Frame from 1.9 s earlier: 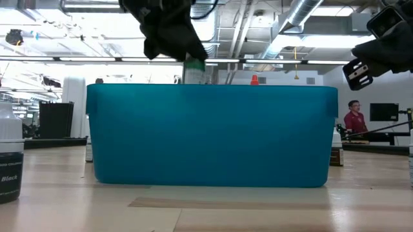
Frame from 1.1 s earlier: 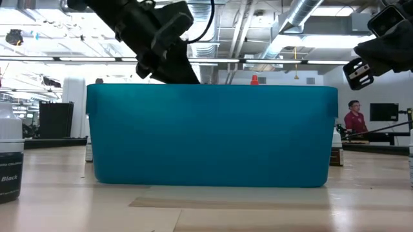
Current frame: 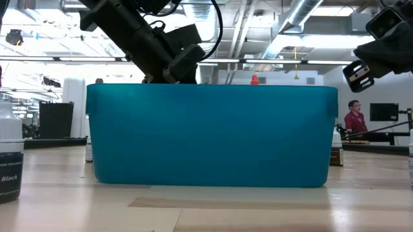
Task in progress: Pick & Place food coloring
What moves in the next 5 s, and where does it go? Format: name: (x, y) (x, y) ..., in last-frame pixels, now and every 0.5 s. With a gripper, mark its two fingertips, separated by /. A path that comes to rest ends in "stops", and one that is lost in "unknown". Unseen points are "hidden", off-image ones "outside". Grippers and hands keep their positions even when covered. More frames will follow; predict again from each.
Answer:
robot's left gripper: (198, 112)/(204, 113) (197, 112)/(203, 113) (195, 110)/(202, 112) (192, 112)/(202, 113) (187, 101)/(198, 103) (187, 61)/(197, 52) (167, 29)/(173, 13) (157, 32)/(162, 18) (143, 25)/(145, 9) (119, 30)/(118, 9) (106, 46)/(102, 23)
robot's right gripper: (356, 55)/(356, 55) (356, 55)/(356, 55) (356, 55)/(356, 55) (356, 55)/(356, 55) (356, 54)/(356, 54) (356, 54)/(356, 54) (355, 54)/(355, 54) (355, 50)/(355, 50) (355, 49)/(355, 49) (353, 31)/(353, 31) (352, 31)/(352, 31)

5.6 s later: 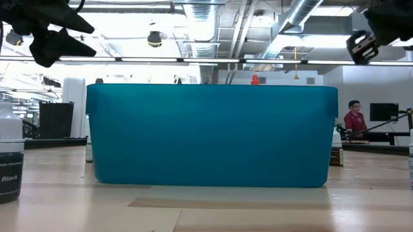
robot's left gripper: (96, 53)/(93, 32) (91, 66)/(89, 49) (90, 68)/(89, 52) (90, 68)/(89, 51) (90, 68)/(88, 52) (90, 68)/(88, 52) (88, 69)/(86, 52) (88, 69)/(86, 52) (88, 69)/(86, 52) (84, 72)/(79, 53) (84, 72)/(80, 54)
robot's right gripper: (366, 15)/(366, 15) outside outside outside outside outside outside outside outside outside/(389, 101) outside/(386, 92)

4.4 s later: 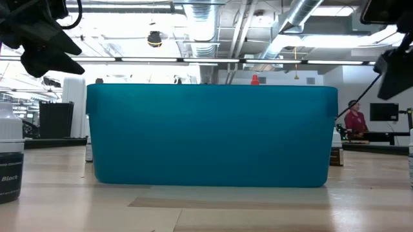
robot's right gripper: outside/(383, 98) outside/(391, 96) outside/(408, 64) outside/(412, 85) outside outside outside outside outside outside outside

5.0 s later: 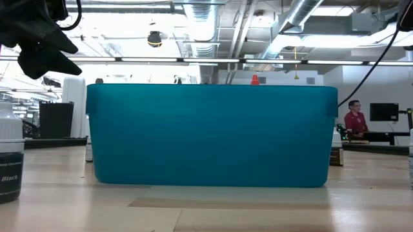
black-capped food coloring bottle: hidden (405, 21) hidden hidden (200, 10) (193, 51) (183, 81) (196, 95) (197, 99) (193, 105) (190, 107)
robot's left gripper: (81, 72)/(76, 52) (81, 72)/(76, 52) (82, 71)/(77, 52) (83, 71)/(77, 51) (82, 70)/(76, 50) (82, 69)/(76, 49) (80, 66)/(72, 43) stops
robot's right gripper: outside outside/(400, 12) outside outside outside (186, 37)/(193, 48) (169, 63)/(178, 72) (187, 78)/(195, 85) (186, 79)/(194, 85) (183, 83)/(192, 90) (182, 83)/(192, 92)

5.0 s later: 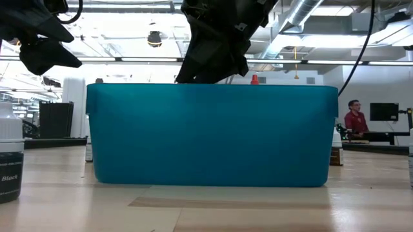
robot's right gripper: (182, 83)/(192, 92) (182, 82)/(191, 90) (182, 28)/(188, 39) (246, 29)/(245, 38) (260, 15)/(260, 22) (287, 35)/(288, 42) (307, 83)/(306, 86) (309, 103)/(310, 106) (303, 106)/(305, 109) (302, 105)/(305, 110) (307, 112)/(309, 116)

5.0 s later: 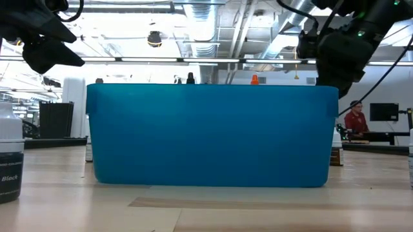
dark pink food coloring bottle: hidden hidden hidden hidden hidden hidden hidden (315, 1) hidden hidden (250, 24)
robot's left gripper: (84, 63)/(75, 41) (84, 63)/(75, 41) (83, 64)/(74, 43) (82, 67)/(74, 48) (82, 68)/(73, 49) (82, 69)/(73, 50) (82, 69)/(73, 51) (85, 68)/(78, 50) stops
robot's right gripper: (307, 112)/(309, 116) (296, 111)/(299, 117) (290, 139)/(295, 140) (292, 141)/(296, 142) (292, 140)/(294, 141) (292, 140)/(293, 140) (295, 111)/(295, 112) (313, 18)/(311, 23) outside outside outside

